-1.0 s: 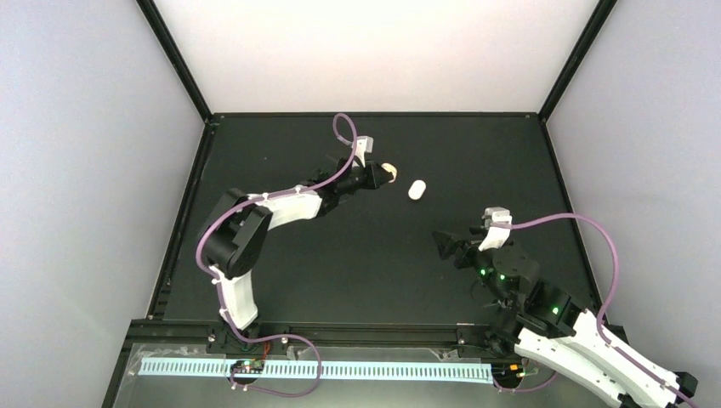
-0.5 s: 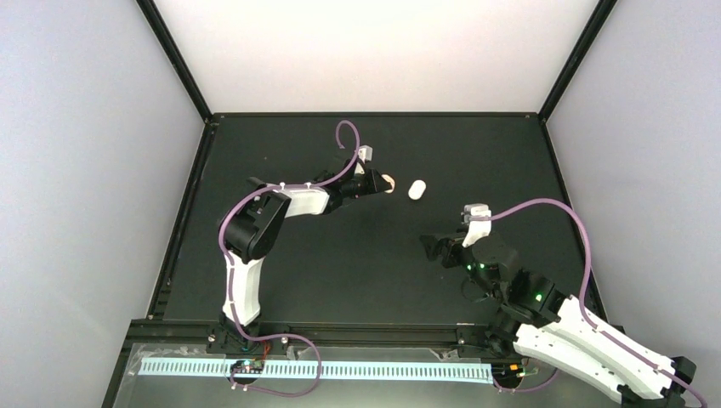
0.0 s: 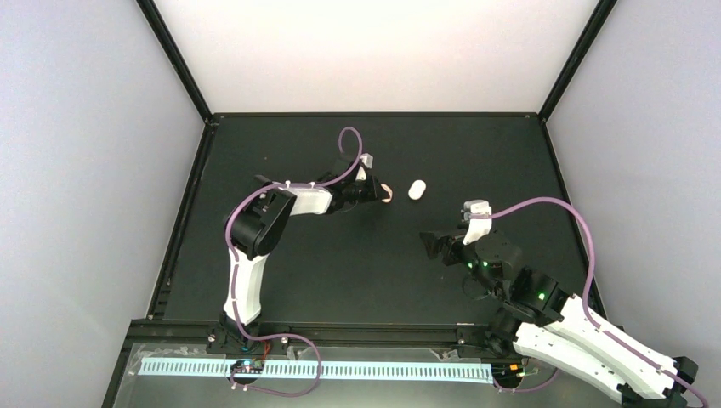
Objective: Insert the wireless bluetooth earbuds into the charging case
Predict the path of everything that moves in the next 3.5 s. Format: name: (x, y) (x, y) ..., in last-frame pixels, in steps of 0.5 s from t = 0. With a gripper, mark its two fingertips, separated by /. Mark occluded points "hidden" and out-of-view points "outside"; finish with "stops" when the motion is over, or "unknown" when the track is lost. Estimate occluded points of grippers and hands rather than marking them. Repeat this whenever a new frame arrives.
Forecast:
left gripper: (384, 190)/(389, 197) (383, 182)/(391, 197) (381, 176)/(392, 195) (374, 178)/(385, 197) (368, 179)/(378, 200) (345, 175)/(355, 196) (311, 174)/(321, 190) (280, 172)/(291, 185)
right gripper: (429, 257)/(420, 232) (431, 255)/(423, 230) (434, 252)/(425, 228) (435, 251)/(427, 227) (436, 251)/(428, 226) (436, 240)/(431, 216) (434, 211)/(437, 190) (439, 188)/(449, 170)

